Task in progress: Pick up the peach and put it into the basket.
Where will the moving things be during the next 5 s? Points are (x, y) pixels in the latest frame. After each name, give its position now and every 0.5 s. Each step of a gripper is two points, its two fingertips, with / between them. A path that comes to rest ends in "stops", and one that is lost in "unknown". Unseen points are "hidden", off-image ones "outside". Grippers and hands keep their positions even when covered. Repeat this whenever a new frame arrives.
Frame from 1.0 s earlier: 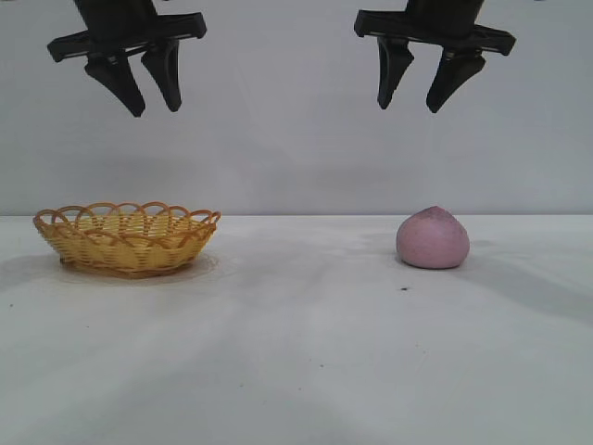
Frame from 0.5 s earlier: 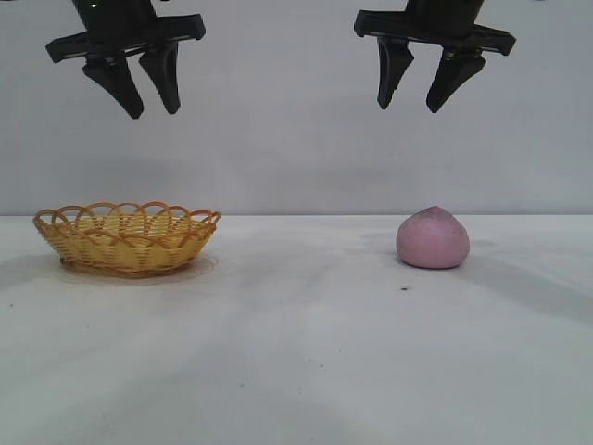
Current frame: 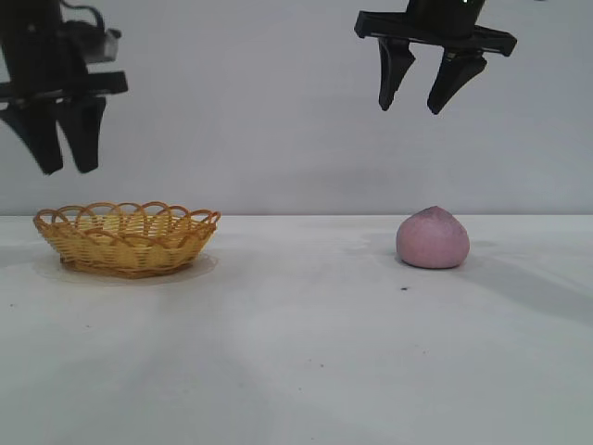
yellow wicker basket: (127, 240) (160, 227) (222, 203) (278, 232) (268, 259) stops
left gripper: (51, 173)/(87, 172) (77, 203)/(106, 197) (140, 204)/(156, 188) (186, 247)/(198, 225) (159, 264)/(186, 244) (79, 205)/(128, 182) (6, 196)/(27, 192) outside outside outside outside
right gripper: (385, 110)/(435, 114) (385, 111)/(435, 115) (387, 113)/(437, 117) (387, 114)/(437, 118) (387, 114)/(437, 118) (387, 115)/(437, 118) (387, 119)/(437, 123) (391, 130)/(443, 134) (388, 131)/(440, 135) (402, 167)/(442, 169) (416, 207)/(444, 206)

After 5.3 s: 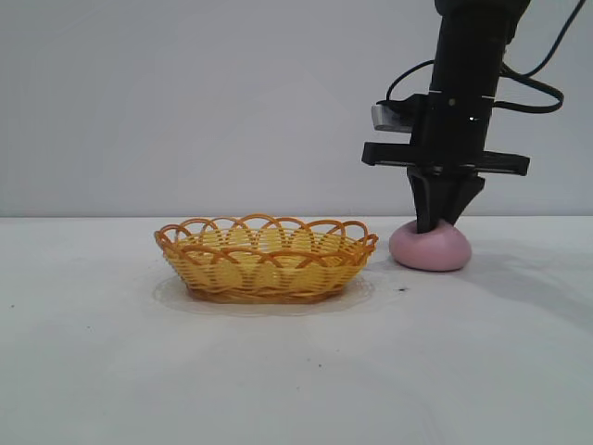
pink peach: (430, 245) (370, 214) (292, 235) (275, 244) stops
right gripper: (425, 232)/(446, 229) (362, 201)/(382, 195) (284, 223)/(306, 216) (286, 213)/(344, 218) (430, 180)/(496, 183) (507, 185)/(578, 190) outside outside outside outside outside

